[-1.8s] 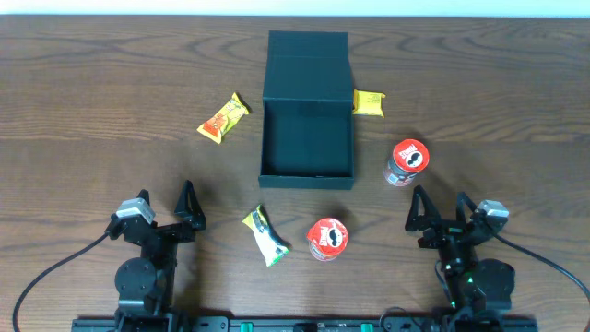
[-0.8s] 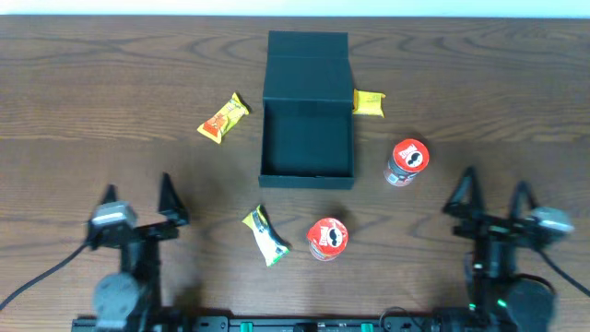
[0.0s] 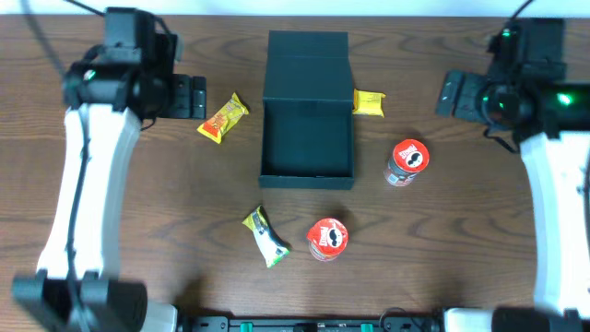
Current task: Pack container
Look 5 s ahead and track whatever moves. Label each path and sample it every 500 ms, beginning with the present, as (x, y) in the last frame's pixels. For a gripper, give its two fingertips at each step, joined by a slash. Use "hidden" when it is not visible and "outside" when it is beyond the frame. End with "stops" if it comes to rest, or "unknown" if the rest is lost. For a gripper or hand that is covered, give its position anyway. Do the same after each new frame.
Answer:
dark green box with open lid: (307, 110) (307, 110) (307, 110) (307, 110) (307, 110) (301, 110) (295, 110) stops
dark Pringles can: (407, 162) (404, 162) (399, 160) (396, 160) (389, 159) (371, 144) (342, 130) (317, 142) (309, 143) (303, 134) (295, 129)
left gripper: (200, 79)/(200, 115) (224, 106)/(224, 136) (230, 113)/(230, 142) stops
right gripper: (441, 113)/(452, 72) (410, 139)/(419, 105) (390, 161)/(399, 131) (382, 158)/(392, 128) (377, 156)/(387, 129) (363, 143)/(372, 116) (344, 130)/(352, 100) (321, 136)/(329, 105) (308, 136)/(316, 106) (310, 129)/(309, 106) (309, 123)/(300, 106)

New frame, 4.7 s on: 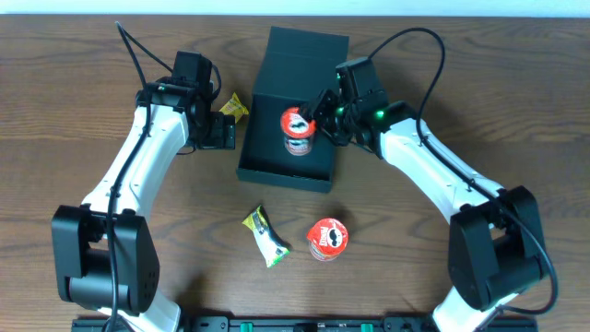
left gripper: (231, 116)/(231, 147) (232, 115)/(232, 146) (234, 106)/(234, 137) (234, 105)/(234, 135) (235, 103)/(235, 134) (242, 98)/(242, 129) (248, 93)/(248, 125) (256, 94)/(256, 125) (264, 95)/(264, 125) (269, 95)/(269, 124) (275, 94)/(275, 124)
right gripper: (312, 127)/(304, 108) (308, 120)/(297, 105) (324, 125)/(331, 96) (308, 127)/(316, 98) (304, 127)/(313, 98) (309, 123)/(315, 94) stops

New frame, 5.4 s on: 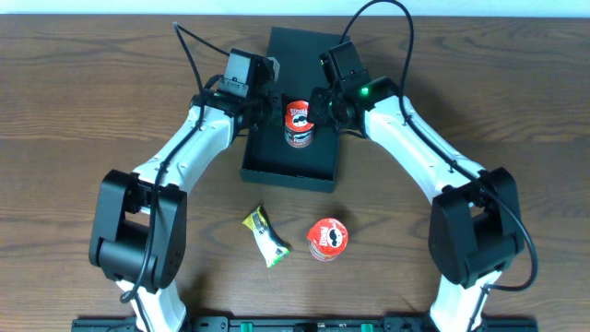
dark green box with open lid: (298, 110) (298, 110) (298, 110) (298, 110) (298, 110) (298, 110) (298, 110) (298, 110) (298, 110) (298, 110) (298, 96)
dark Pringles can: (300, 124) (298, 122) (301, 126) (307, 137) (307, 137) (307, 137) (307, 137) (307, 137) (307, 137) (307, 137) (309, 123)
red Pringles can: (327, 239) (327, 239) (327, 239) (327, 239) (327, 239) (327, 239) (327, 239) (327, 239) (326, 239) (319, 211) (302, 178)
left gripper: (279, 94)/(279, 124) (276, 94)/(276, 124) (274, 95)/(274, 125) (269, 102)/(269, 133) (237, 126)/(237, 160) (211, 161)/(213, 200) (213, 165)/(217, 205) (217, 160)/(220, 199) (220, 158)/(222, 197) (221, 157)/(223, 195) (224, 155)/(226, 192)
right gripper: (310, 120)/(314, 90) (308, 118)/(313, 87) (297, 118)/(302, 87) (314, 126)/(320, 93) (370, 158)/(376, 121) (353, 212)/(356, 174) (316, 238)/(316, 202) (305, 246)/(305, 211) (306, 248)/(305, 214) (302, 222)/(303, 187) (295, 186)/(300, 154)

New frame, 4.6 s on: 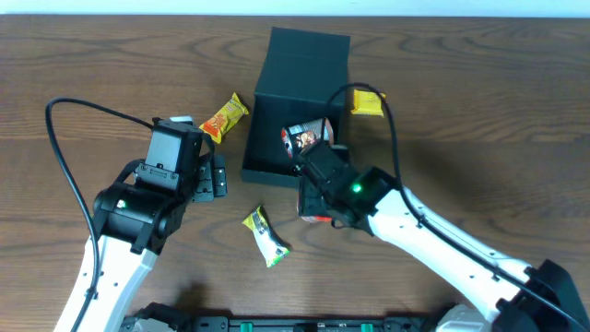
dark green box with open lid: (298, 110) (299, 92) stops
dark Pringles can: (307, 137) (310, 120) (309, 111) (308, 114) (315, 113) stops
red Pringles can: (317, 204) (298, 172) (300, 138) (285, 143) (296, 140) (298, 137) (291, 133) (282, 130) stops
left gripper: (221, 157)/(223, 195) (225, 155)/(227, 192) (229, 152)/(230, 188) (229, 152)/(230, 188) (229, 152)/(230, 188) (229, 152)/(230, 188) (229, 151)/(230, 187) (230, 147)/(232, 183) (231, 144)/(233, 180) stops
right gripper: (301, 215)/(302, 181) (294, 179)/(300, 148) (302, 146)/(300, 121) (292, 145)/(288, 125) (302, 142)/(295, 123) (307, 139)/(298, 118) (312, 130)/(301, 111) (321, 127)/(313, 111) (319, 133)/(312, 115) (313, 137)/(307, 119) (304, 143)/(297, 125)

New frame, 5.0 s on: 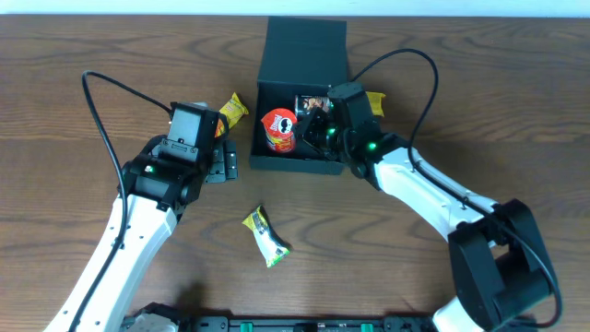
dark green box with open lid: (301, 95) (301, 95) (301, 95) (301, 95) (301, 95) (301, 95) (304, 97) (307, 100) stops
dark Pringles can: (319, 110) (319, 110) (319, 110) (319, 110) (319, 110) (319, 110) (322, 112) (326, 115) (329, 119) stops
red Pringles can: (279, 130) (279, 130) (286, 131) (293, 132) (302, 138) (303, 139) (307, 142) (312, 145) (315, 148) stops
left gripper: (233, 143)/(234, 178) (233, 143)/(234, 178) (233, 143)/(234, 178) (233, 143)/(234, 178) (233, 143)/(234, 178) (233, 139)/(235, 174) (235, 135)/(236, 171) (236, 133)/(238, 168) stops
right gripper: (304, 143)/(297, 125) (303, 142)/(296, 125) (308, 139)/(308, 117) (312, 135)/(321, 110) (319, 142)/(329, 115) (322, 125)/(329, 95) (325, 134)/(331, 105) (328, 152)/(334, 124) (329, 161)/(336, 134) (307, 126)/(313, 97) (289, 138)/(295, 109)

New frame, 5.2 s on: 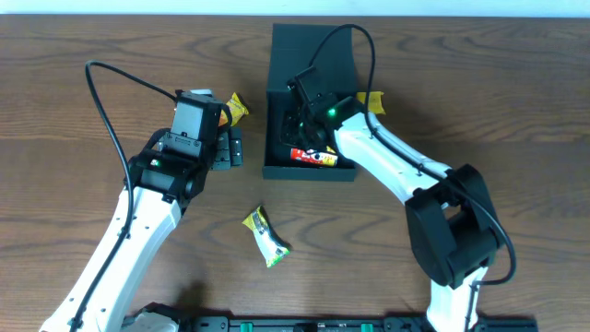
red Pringles can: (315, 149) (322, 150) (333, 150) stops
left gripper: (238, 129)/(240, 164) (238, 129)/(240, 164) (238, 129)/(240, 164) (238, 129)/(240, 164) (221, 119)/(226, 154) (219, 105)/(219, 137) (233, 102)/(220, 129) (238, 115)/(221, 138) (243, 112)/(226, 136) (243, 113)/(227, 137) (238, 113)/(224, 134)
right gripper: (282, 142)/(288, 114) (285, 148)/(290, 120) (291, 151)/(296, 122) (290, 116)/(294, 87) (342, 101)/(350, 72) (373, 100)/(385, 72) (390, 112)/(405, 84) (413, 113)/(431, 84) (411, 113)/(429, 84) stops

